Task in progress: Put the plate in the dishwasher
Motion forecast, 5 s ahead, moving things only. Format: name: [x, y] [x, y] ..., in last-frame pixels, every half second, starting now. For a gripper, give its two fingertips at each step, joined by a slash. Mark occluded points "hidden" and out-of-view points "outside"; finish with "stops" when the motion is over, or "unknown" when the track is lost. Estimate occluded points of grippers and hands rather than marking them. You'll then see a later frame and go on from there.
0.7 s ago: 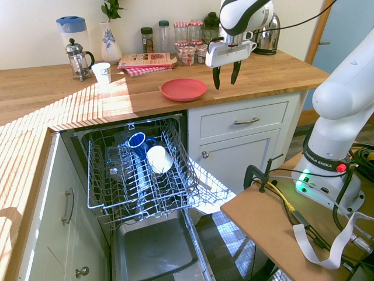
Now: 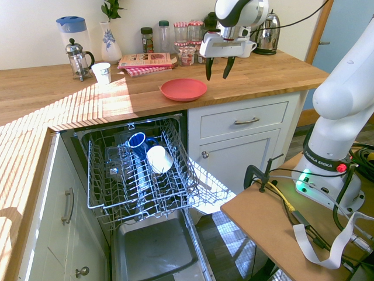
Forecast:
pink plate: [183, 90] [183, 90] [183, 90] [181, 90] [174, 87] [160, 87] [138, 108] [117, 128] [115, 145] [125, 172] [131, 191]
gripper: [220, 76]/[205, 77] [205, 84]/[190, 82] [201, 85]/[188, 83] [197, 86]/[190, 85] [193, 84]/[192, 84] [163, 52]/[163, 52] [103, 94]/[103, 94] [94, 87]/[94, 87] [99, 117]/[99, 117] [108, 150]/[108, 150] [121, 163]/[121, 163]

